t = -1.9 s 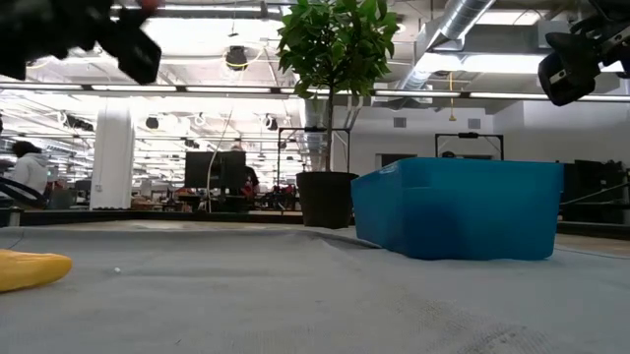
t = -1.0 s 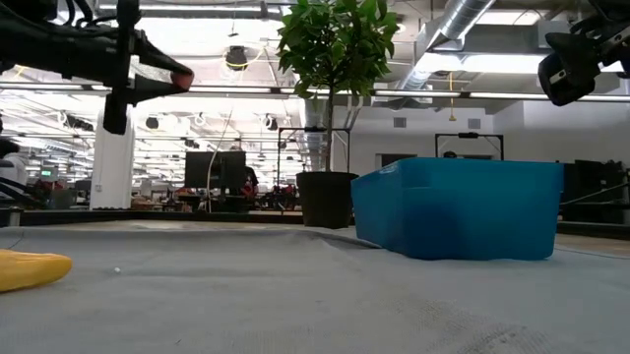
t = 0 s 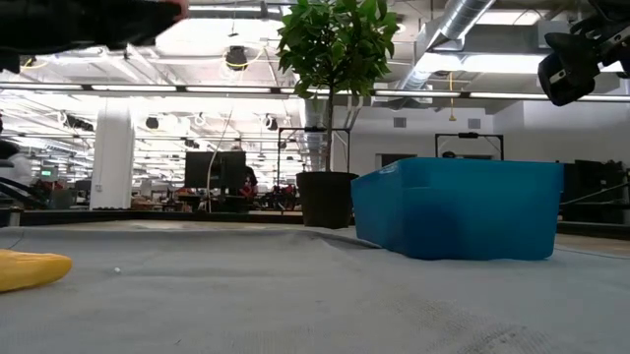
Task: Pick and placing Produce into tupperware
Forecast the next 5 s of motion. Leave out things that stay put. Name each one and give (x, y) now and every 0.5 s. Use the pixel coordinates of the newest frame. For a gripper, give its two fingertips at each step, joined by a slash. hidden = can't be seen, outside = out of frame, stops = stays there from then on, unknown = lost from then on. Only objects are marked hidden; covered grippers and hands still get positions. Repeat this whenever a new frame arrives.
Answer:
pink toy fruit: (177, 7) hidden hidden (302, 10) (349, 78) (386, 133) hidden hidden hidden hidden hidden
robot's left gripper: (186, 11)/(181, 9) outside outside (309, 15)/(304, 1) (353, 109)/(354, 102) (386, 158)/(388, 150) (394, 154)/(397, 134) (334, 11)/outside outside (101, 60)/(44, 20) outside
robot's right gripper: (599, 2)/(548, 42) (599, 2)/(548, 42) (575, 15)/(534, 51) (571, 16)/(532, 52) (572, 17)/(533, 53) (572, 22)/(533, 57) (572, 22)/(533, 58) (572, 33)/(534, 67) stops

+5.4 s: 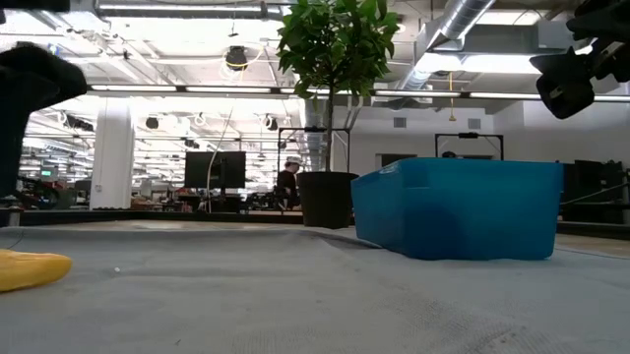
red toy cherry: hidden hidden hidden hidden hidden hidden hidden hidden hidden (4, 196) (162, 45)
robot's left gripper: outside outside outside outside outside outside outside outside outside outside (130, 50)/(130, 50)
robot's right gripper: (569, 30)/(533, 65) (569, 30)/(533, 65) (568, 23)/(533, 62) (576, 11)/(536, 52) (580, 9)/(539, 52) (580, 18)/(540, 60) (581, 30)/(541, 69) stops

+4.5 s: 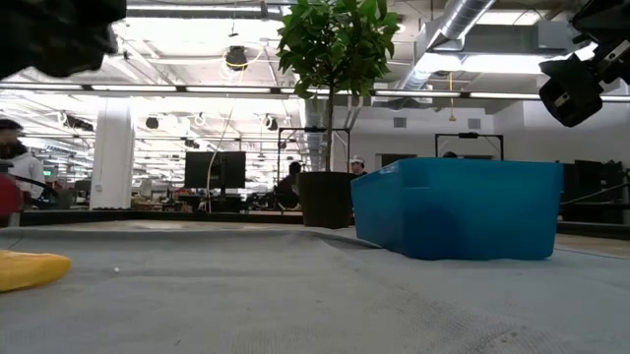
red toy cherry: (4, 196) (162, 45) hidden hidden hidden hidden hidden hidden hidden (235, 14) (272, 32)
robot's left gripper: outside (139, 38)/(139, 38) outside outside outside outside outside outside (205, 7)/(205, 7) (231, 40)/(231, 40) (266, 52)/(266, 52)
robot's right gripper: (581, 29)/(542, 70) (581, 29)/(542, 69) (580, 29)/(541, 69) (576, 29)/(538, 69) (573, 31)/(537, 69) (573, 31)/(536, 67) (574, 27)/(535, 63) (551, 37)/(520, 62) (520, 54)/(498, 71) (483, 105)/(477, 113) (482, 107)/(477, 121)

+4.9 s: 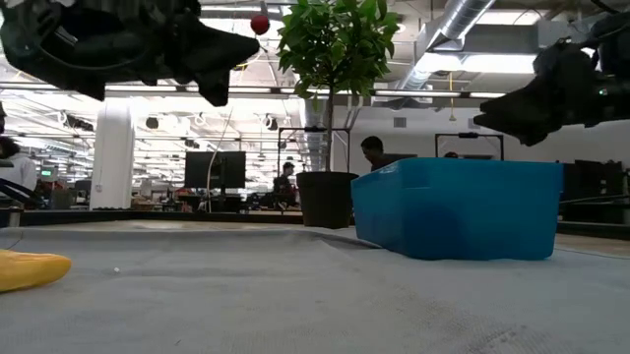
red toy cherry: (260, 25) (323, 60) (385, 95) hidden hidden hidden hidden hidden hidden hidden hidden
yellow toy banana: (28, 269) (28, 269) (28, 269) (28, 269) (28, 269) (28, 269) (28, 269) (28, 269) (28, 270) (26, 272) (40, 241)
robot's left gripper: (257, 44)/(257, 44) (335, 62)/(335, 62) (393, 129)/(393, 129) (388, 146)/(391, 140) (371, 53)/(371, 41) (251, 49)/(245, 22) (95, 76)/(92, 33) (23, 184)/(20, 153) outside outside outside

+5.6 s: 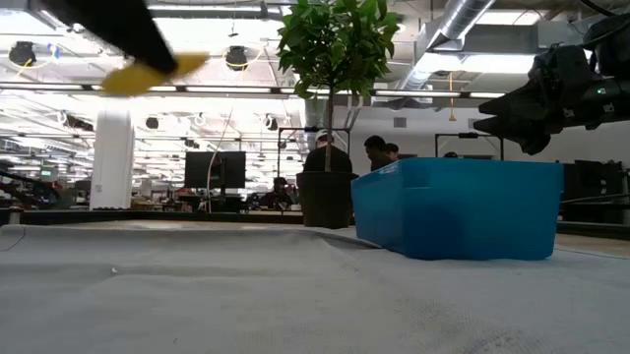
yellow toy banana: (153, 74) hidden hidden (135, 10) (145, 14) (159, 20) (183, 24) (217, 34) (238, 57) (251, 70) hidden
robot's left gripper: (167, 77)/(167, 74) outside outside outside (133, 48)/(134, 46) outside outside (214, 36)/(214, 32) (241, 60)/(241, 56) (279, 78)/(278, 76) (394, 80)/(394, 77)

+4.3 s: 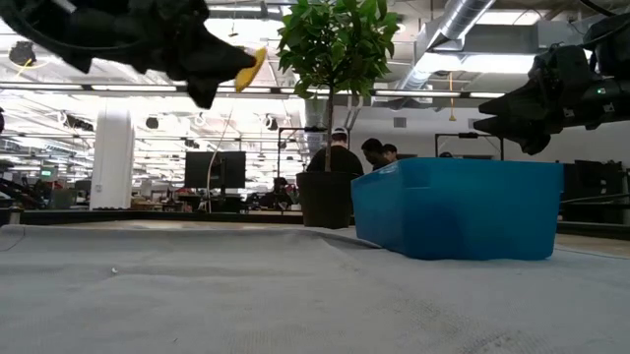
robot's left gripper: (256, 67)/(255, 64) (345, 89)/(345, 86) (402, 157)/(404, 153) (410, 98)/(416, 83) (289, 21)/outside (133, 1)/outside outside outside outside outside outside

